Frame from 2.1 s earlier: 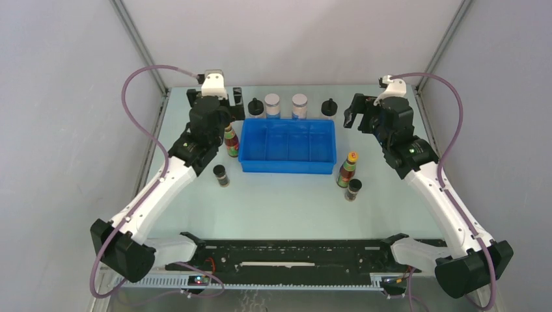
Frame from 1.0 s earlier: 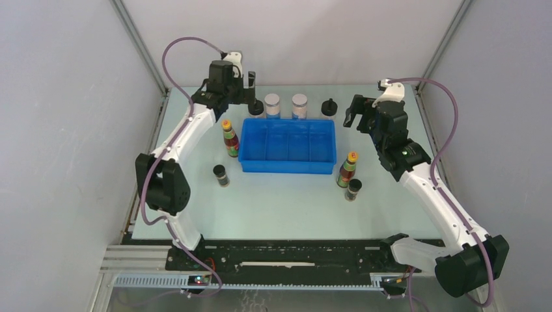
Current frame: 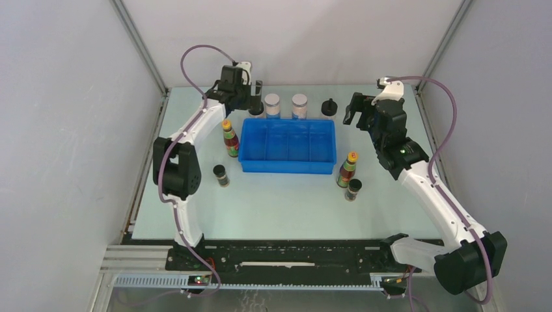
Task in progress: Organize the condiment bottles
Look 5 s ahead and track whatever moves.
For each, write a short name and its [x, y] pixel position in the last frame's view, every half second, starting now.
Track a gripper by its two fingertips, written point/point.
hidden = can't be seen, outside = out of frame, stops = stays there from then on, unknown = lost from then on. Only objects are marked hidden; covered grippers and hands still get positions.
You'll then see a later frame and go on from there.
black-capped shaker jar: [256, 109] [256, 109] [256, 109] [256, 109] [256, 109] [257, 109] [257, 109] [255, 108] [254, 106] [250, 99] [248, 95]
robot's left gripper: [237, 102]/[259, 104] [240, 102]/[261, 105] [242, 101]/[263, 104] [242, 102]/[263, 105] [243, 104]/[263, 106] [245, 105]/[265, 107] [248, 105]/[265, 108] [250, 104]/[264, 106] [246, 101]/[260, 103] [243, 90]/[257, 91] [241, 83]/[257, 85]

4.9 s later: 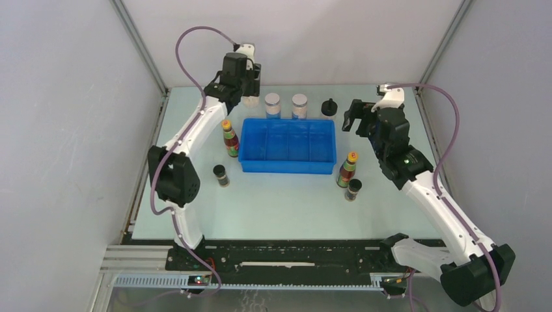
black-capped shaker jar: [248, 93] [248, 108] [251, 116] [252, 121] [253, 126] [254, 127] stops
robot's left gripper: [241, 84]/[257, 85] [240, 97]/[256, 99] [244, 108]/[260, 110] [245, 114]/[260, 116] [246, 117]/[261, 119] [247, 116]/[262, 117] [247, 118]/[262, 120] [248, 120]/[263, 122] [247, 122]/[262, 124] [247, 122]/[263, 124] [243, 124]/[266, 125]
robot's right gripper: [345, 113]/[373, 115] [348, 118]/[376, 120] [348, 122]/[376, 124] [347, 123]/[375, 126] [345, 125]/[373, 127] [343, 125]/[370, 127] stops

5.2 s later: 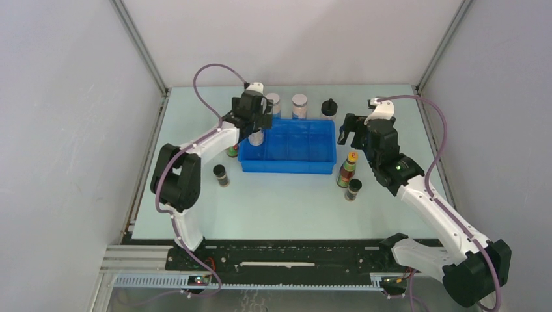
robot's left gripper: [243, 118]/[266, 119] [241, 99]/[266, 101] [202, 70]/[230, 64] [212, 76]/[241, 75] [232, 91]/[254, 91] [246, 87]/[271, 90] [257, 89]/[279, 92] [260, 94]/[281, 97] [260, 97]/[280, 99] [263, 96]/[282, 98] [265, 98]/[283, 100]
robot's right gripper: [341, 128]/[368, 130] [345, 125]/[372, 128] [341, 126]/[368, 127] [327, 113]/[353, 110] stops

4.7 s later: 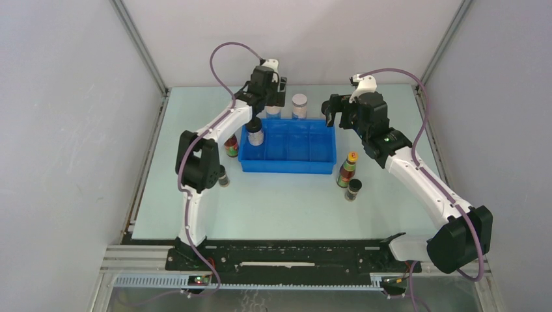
white jar with blue label: [273, 108] [273, 108] [273, 108] [273, 108] [273, 107] [273, 102] [275, 96] [276, 88] [276, 103] [277, 118] [276, 121]
robot's left gripper: [264, 95]/[282, 98] [267, 98]/[281, 100] [267, 98]/[281, 100] [267, 98]/[281, 100] [266, 99]/[280, 100] [267, 94]/[281, 96] [269, 87]/[283, 89] [268, 74]/[284, 77] [266, 85]/[282, 88] [270, 102]/[286, 106] [270, 107]/[285, 110]
robot's right gripper: [327, 111]/[353, 109] [327, 111]/[352, 109] [327, 111]/[352, 109] [327, 112]/[352, 110] [327, 113]/[352, 112] [327, 112]/[353, 111] [328, 112]/[354, 110] [330, 111]/[357, 110] [336, 117]/[363, 116] [335, 121]/[363, 120] [334, 122]/[361, 121]

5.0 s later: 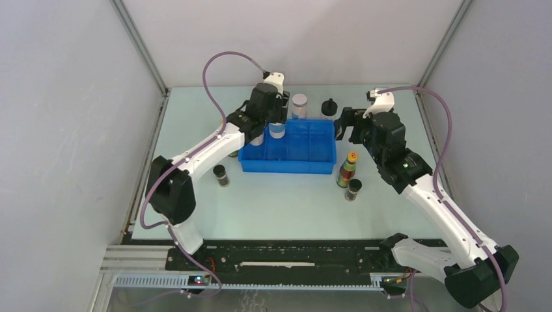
robot's left gripper: [270, 107]/[285, 110] [270, 109]/[285, 112] [271, 107]/[286, 110] [271, 111]/[286, 114] [270, 116]/[284, 118] [269, 116]/[284, 118] [266, 116]/[287, 119] [264, 93]/[286, 96] [235, 91]/[262, 92] [220, 116]/[247, 114] [206, 118]/[233, 115]
robot's right gripper: [334, 122]/[361, 121] [332, 123]/[359, 122] [331, 123]/[357, 122] [330, 123]/[356, 122] [329, 123]/[355, 122] [329, 124]/[354, 123] [329, 123]/[355, 123] [329, 122]/[355, 121] [324, 117]/[349, 115] [314, 115]/[338, 112] [298, 116]/[321, 108]

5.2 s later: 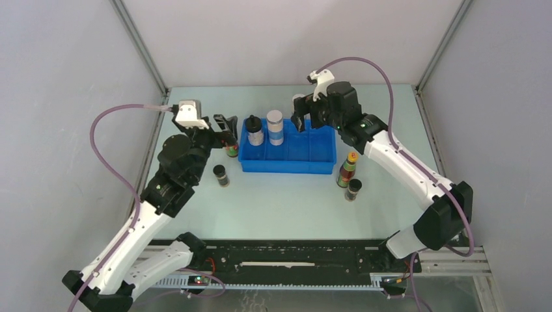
robot's left gripper: [208, 117]/[235, 116] [214, 118]/[240, 121] [212, 116]/[237, 118] [209, 118]/[235, 119] [208, 117]/[234, 119] [209, 120]/[235, 121] [207, 120]/[232, 122] [206, 121]/[231, 126] [210, 118]/[235, 131] [210, 123]/[234, 136] [210, 124]/[234, 138]
robot's right gripper: [291, 119]/[314, 109] [290, 115]/[313, 106] [290, 110]/[313, 102] [314, 100]/[339, 99] [323, 105]/[346, 107] [322, 106]/[345, 108] [318, 105]/[341, 106] [266, 127]/[287, 113] [233, 137]/[249, 119] [223, 139]/[237, 120] [218, 134]/[232, 117]

